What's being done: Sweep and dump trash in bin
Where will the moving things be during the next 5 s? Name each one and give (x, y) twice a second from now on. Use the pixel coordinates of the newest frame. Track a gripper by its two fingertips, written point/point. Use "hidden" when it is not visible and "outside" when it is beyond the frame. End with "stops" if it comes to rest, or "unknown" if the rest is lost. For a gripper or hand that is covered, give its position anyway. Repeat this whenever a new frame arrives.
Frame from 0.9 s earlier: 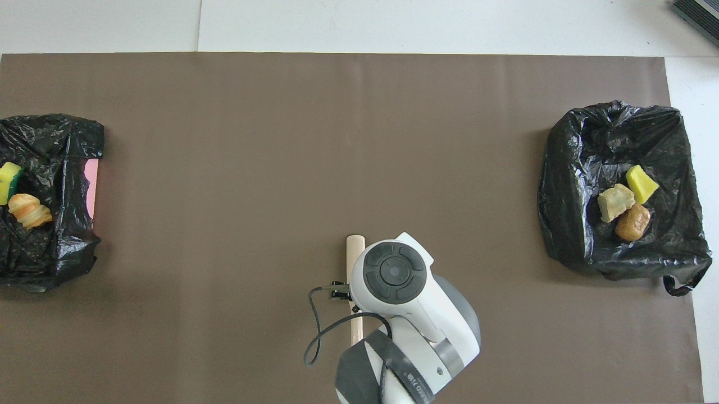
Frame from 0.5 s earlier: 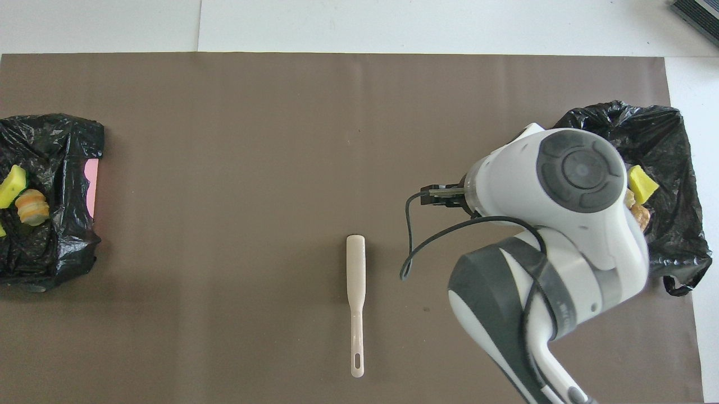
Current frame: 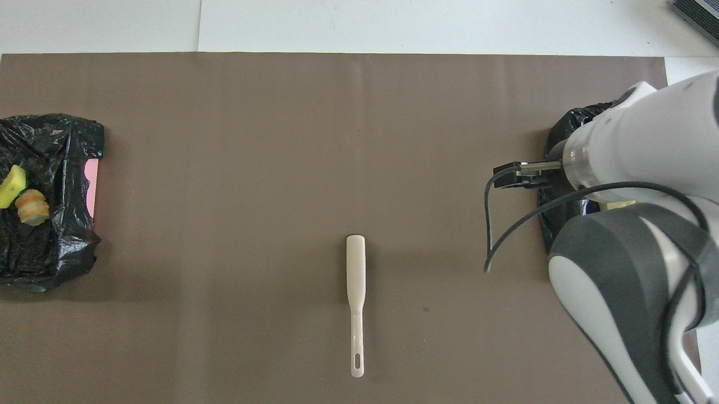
beige dustpan: hidden (121, 116) (238, 117) (325, 116) (357, 120) stops
robot's left gripper: outside (54, 172)/(40, 157) (213, 178)/(198, 170) (317, 167)/(302, 164) (357, 173)/(343, 172) (364, 166)/(328, 164) (283, 148)/(231, 142) (153, 180)/(89, 166) (106, 194)/(36, 181) (71, 178)/outside (73, 194)/(3, 183)
robot's right gripper: (614, 180)/(552, 183) (698, 202)/(630, 199) (690, 202)/(623, 200) (713, 200)/(648, 200) (712, 197)/(647, 201) (688, 207)/(623, 207) (705, 206)/(639, 203) (701, 206)/(636, 203) (701, 206)/(635, 203) (717, 207)/(652, 201) (706, 206)/(640, 202)

